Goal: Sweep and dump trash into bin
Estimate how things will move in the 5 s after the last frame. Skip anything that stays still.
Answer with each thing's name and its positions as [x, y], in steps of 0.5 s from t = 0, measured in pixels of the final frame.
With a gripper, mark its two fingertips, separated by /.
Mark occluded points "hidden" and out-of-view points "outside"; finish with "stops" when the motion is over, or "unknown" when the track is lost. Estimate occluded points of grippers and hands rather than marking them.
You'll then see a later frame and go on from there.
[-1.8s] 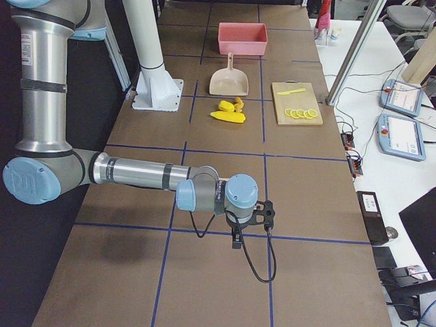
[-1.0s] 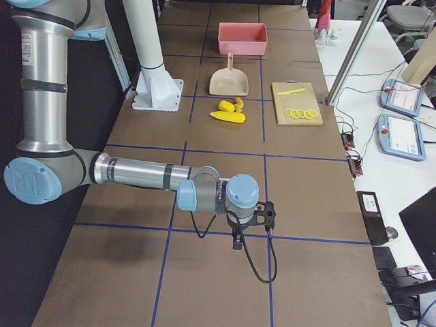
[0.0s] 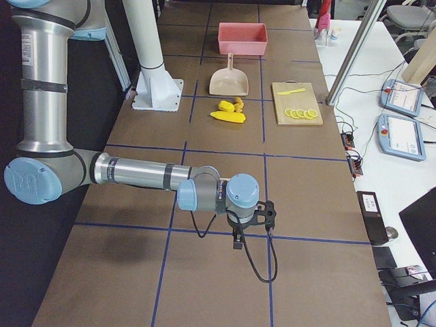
robot's left gripper: outside [251, 5]/[247, 10] [256, 6]/[250, 11] [254, 7]/[247, 11] [254, 6]/[245, 10] [245, 20]/[234, 23] [238, 36]/[225, 39] [237, 45]/[223, 46] stops
robot's right gripper: [238, 217]/[237, 242] [238, 218]/[237, 242] [237, 218]/[236, 243] [238, 217]/[236, 242] [238, 217]/[236, 242] [243, 210]/[241, 234] [243, 198]/[241, 222] [242, 188]/[243, 210] [232, 170]/[229, 190] [212, 167]/[208, 186] [205, 172]/[201, 189]

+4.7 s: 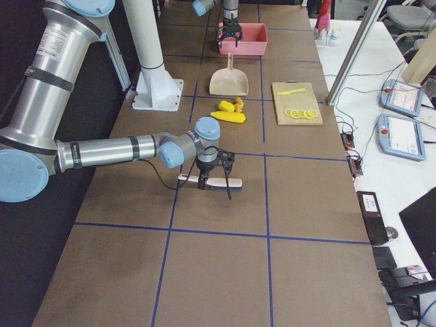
beige hand brush with dark bristles: [216, 183] [216, 183] [216, 183] [216, 182] [217, 177] [219, 172] [224, 162] [229, 153] [233, 145] stops
robot's left gripper: [236, 48]/[222, 49] [236, 48]/[222, 48] [236, 48]/[222, 49] [237, 48]/[222, 49] [237, 48]/[222, 49] [237, 49]/[222, 49] [233, 55]/[219, 55] [235, 59]/[221, 58] [238, 60]/[224, 59] [238, 62]/[224, 62] [236, 64]/[223, 63]
robot's right gripper: [208, 170]/[203, 188] [204, 172]/[201, 188] [200, 173]/[197, 189] [199, 175]/[197, 189] [197, 179]/[197, 184] [200, 168]/[199, 173] [206, 157]/[205, 161] [212, 147]/[211, 152] [215, 141]/[214, 146] stops

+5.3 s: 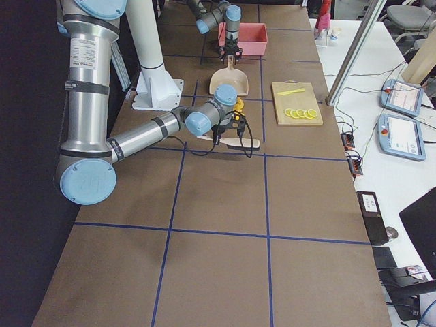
beige hand brush with dark bristles: [234, 143] [234, 143] [233, 142] [229, 138] [224, 134] [222, 127] [221, 120] [223, 119] [222, 120] [221, 117] [222, 111]
yellow corn cob: [229, 117] [229, 117] [229, 117] [229, 117] [229, 117] [229, 117] [229, 117] [228, 116] [229, 115] [229, 113] [229, 107]
robot's right gripper: [216, 139]/[215, 144] [216, 139]/[215, 144] [214, 138]/[213, 143] [207, 137]/[207, 141] [206, 131]/[206, 136] [205, 125]/[205, 129] [204, 117]/[204, 120] [207, 116]/[207, 119] [206, 119]/[206, 122] [204, 116]/[204, 119] [206, 110]/[206, 113]

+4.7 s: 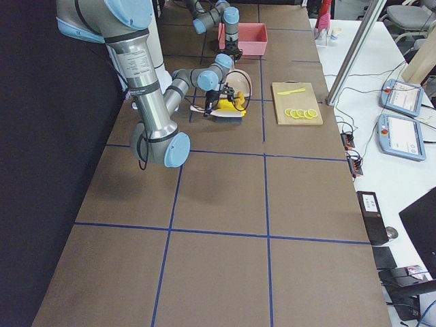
beige hand brush with dark bristles: [221, 114] [223, 108] [224, 101] [224, 95] [225, 92] [225, 89] [226, 88] [227, 87] [231, 85] [237, 84] [240, 85]
yellow corn cob: [230, 111] [228, 103] [227, 96] [227, 94] [227, 92] [227, 91] [227, 92] [227, 92] [225, 91] [223, 91] [222, 89]
yellow potato-like lump: [225, 104] [224, 97] [224, 90] [223, 85] [223, 82] [223, 81] [223, 82] [222, 83] [220, 83] [217, 83] [216, 82]
tan ginger root: [240, 99] [242, 96] [243, 91] [242, 85] [240, 83] [238, 81] [237, 81] [237, 82] hidden hidden hidden
robot's right gripper: [205, 113]/[205, 116] [208, 106]/[208, 109] [209, 99]/[209, 102] [209, 93]/[209, 96] [209, 89]/[209, 92] [210, 88]/[210, 91] [211, 87]/[211, 90] [212, 86]/[212, 89] [214, 84]/[214, 87] [220, 82]/[219, 86] [223, 83]/[223, 87]

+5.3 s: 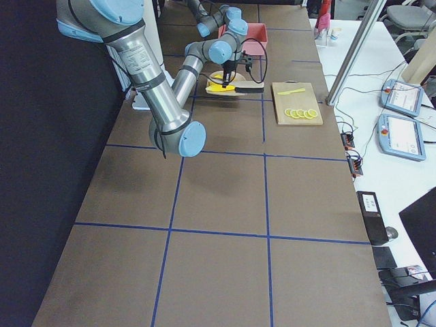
beige hand brush with dark bristles: [241, 86] [242, 86] [242, 87] [243, 87] [243, 89] [243, 89] [244, 89] [245, 89] [246, 100] [247, 111] [248, 120]
beige dustpan: [227, 80] [224, 71] [221, 62] [219, 51] [221, 36] [225, 24] [230, 13] [235, 2] [238, 3] [241, 4] [244, 4]
yellow corn cob: [222, 88] [219, 79] [217, 70] [215, 60] [218, 43] [221, 29] [226, 18] [231, 7] [234, 8] [237, 9] [241, 10]
yellow potato-like lump: [217, 80] hidden hidden hidden [214, 29] [216, 23] [221, 12] [226, 1] [227, 2] [229, 3] [233, 5]
robot's left gripper: [230, 70]/[225, 70] [233, 66]/[228, 65] [228, 53]/[223, 53] [223, 42]/[218, 42] [226, 28]/[221, 28] [228, 13]/[223, 13] [229, 2]/[225, 2] outside outside outside outside
robot's right gripper: [224, 84]/[224, 87] [224, 84]/[224, 88] [225, 85]/[224, 89] [225, 86]/[225, 89] [225, 87]/[225, 91] [225, 87]/[225, 91] [226, 87]/[226, 91] [227, 87]/[227, 91] [228, 93]/[228, 97] [227, 110]/[228, 114] [227, 119]/[227, 123]

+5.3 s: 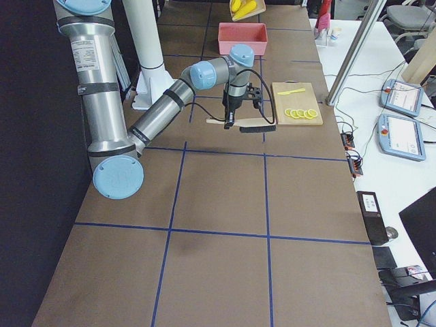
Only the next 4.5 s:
beige hand brush with dark bristles: [247, 125] [246, 130] [242, 137] [238, 143] [236, 146] [234, 157] [232, 167] [230, 173] [227, 176] [224, 178]
yellow corn cob: [245, 10] [254, 32] hidden hidden hidden hidden hidden hidden hidden hidden
yellow potato-like lump: [236, 5] [238, 12] [237, 11] [235, 16] [230, 40] stops
tan ginger root: [245, 2] [248, 11] [246, 27] [243, 41] hidden hidden hidden hidden hidden hidden
robot's right gripper: [226, 124]/[226, 129] [225, 129]/[225, 134] [221, 137]/[221, 141] [217, 142]/[217, 146] [216, 144]/[216, 148] [211, 153]/[211, 157] [210, 168]/[210, 173] [210, 167]/[210, 172] [207, 167]/[206, 172] [204, 173]/[203, 177]

